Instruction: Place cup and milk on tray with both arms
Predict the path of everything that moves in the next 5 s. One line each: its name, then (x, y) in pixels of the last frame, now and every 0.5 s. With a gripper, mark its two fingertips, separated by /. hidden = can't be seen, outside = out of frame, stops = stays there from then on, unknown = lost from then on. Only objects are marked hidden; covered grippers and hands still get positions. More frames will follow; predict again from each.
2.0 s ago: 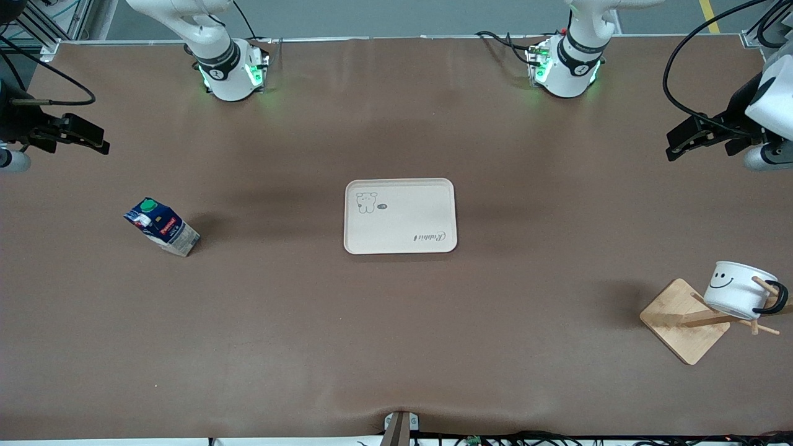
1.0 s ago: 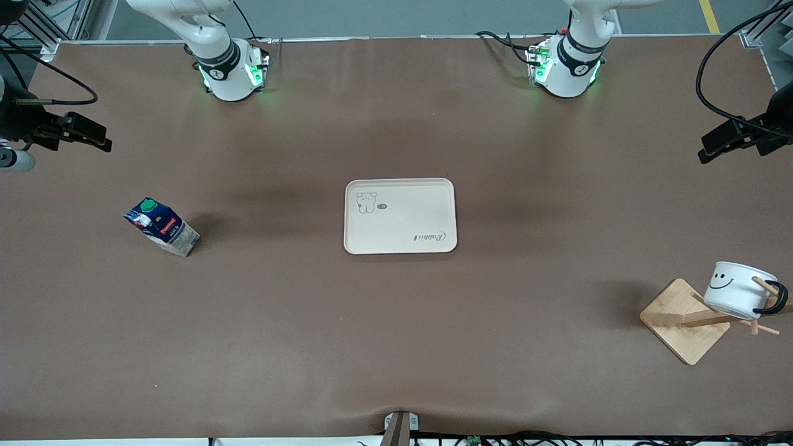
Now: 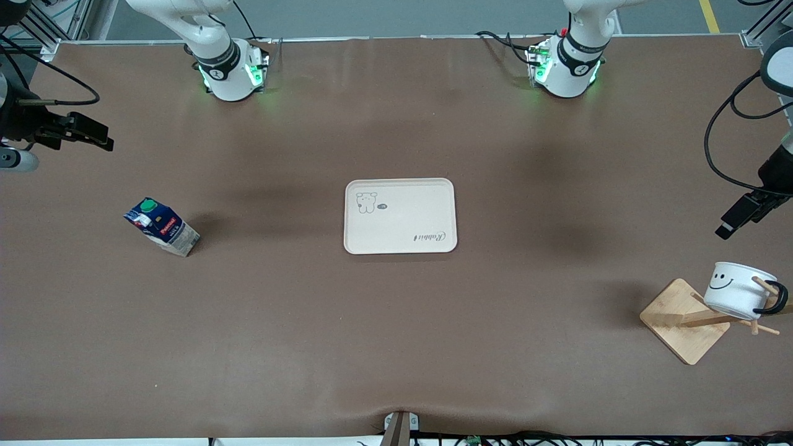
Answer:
white smiley mug: (742, 290) (742, 290) (742, 291) (739, 289) (733, 286) (703, 275) (625, 252) (576, 237) hidden hidden hidden
robot's left gripper: (723, 236)/(751, 221) (727, 259)/(748, 247) (729, 276)/(746, 268) (730, 281)/(739, 277) (722, 282)/(724, 281) (694, 267)/(697, 266) (627, 247)/(629, 246) (530, 209)/(533, 209) (445, 184)/(447, 183) (415, 185)/(417, 184) (415, 189)/(417, 188)
robot's right gripper: (62, 145)/(110, 146) (63, 143)/(111, 144) (63, 143)/(112, 144) (64, 143)/(112, 144) (65, 144)/(113, 145) (66, 144)/(115, 145) (67, 145)/(116, 146) (68, 147)/(116, 148) (71, 153)/(119, 151) (100, 174)/(145, 171) (95, 208)/(137, 197)

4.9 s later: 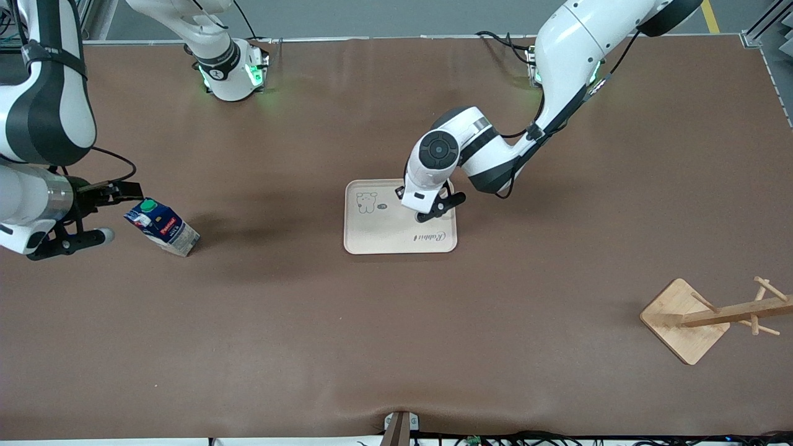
blue milk carton: (164, 227) (164, 227) (164, 227) (164, 227) (164, 227) (164, 227) (164, 226) (172, 219) (200, 195) (295, 193) (336, 201)
robot's left gripper: (415, 189)/(417, 188) (419, 192)/(421, 191) (406, 202)/(426, 191) (421, 205)/(455, 188) (515, 206)/(558, 191) (607, 212)/(653, 197) (660, 215)/(712, 203) (668, 214)/(722, 203) (694, 166)/(751, 160) (688, 140)/(746, 135) (690, 141)/(747, 135)
robot's right gripper: (96, 206)/(139, 195) (76, 215)/(118, 208) (65, 233)/(108, 222) (91, 210)/(128, 220) (120, 201)/(151, 217) (132, 203)/(163, 218) (140, 209)/(165, 220) (144, 200)/(164, 209) (176, 174)/(200, 178) (275, 170)/(298, 173) (321, 181)/(343, 182)

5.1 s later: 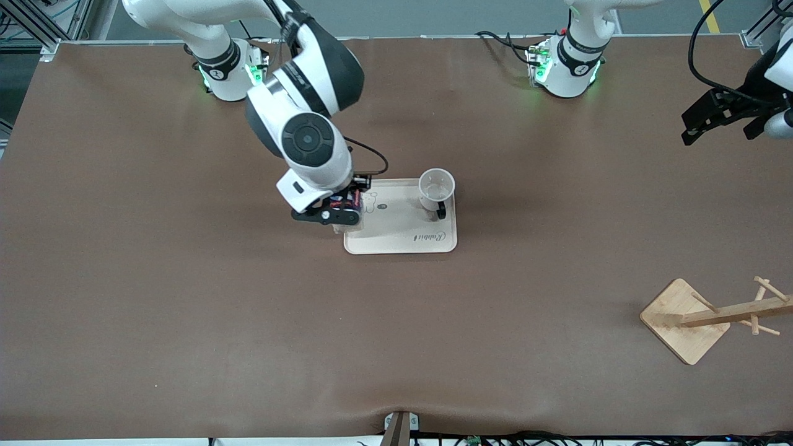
blue milk carton: (347, 203) (372, 201) stops
robot's left gripper: (687, 141)/(743, 136) (673, 149)/(728, 144) (672, 142)/(727, 138) (670, 142)/(726, 138) (668, 139)/(724, 136) (668, 137)/(724, 133) (668, 137)/(724, 133) (665, 137)/(721, 134) (665, 138)/(720, 135) (663, 137)/(719, 134) (671, 137)/(727, 133)
robot's right gripper: (331, 187)/(352, 189) (361, 184)/(381, 185) (365, 185)/(384, 187) (358, 187)/(384, 191) (352, 190)/(388, 195) (349, 188)/(386, 193) (294, 174)/(336, 184) (224, 158)/(270, 171) (143, 170)/(192, 174) (64, 169)/(116, 172) (56, 153)/(109, 154)

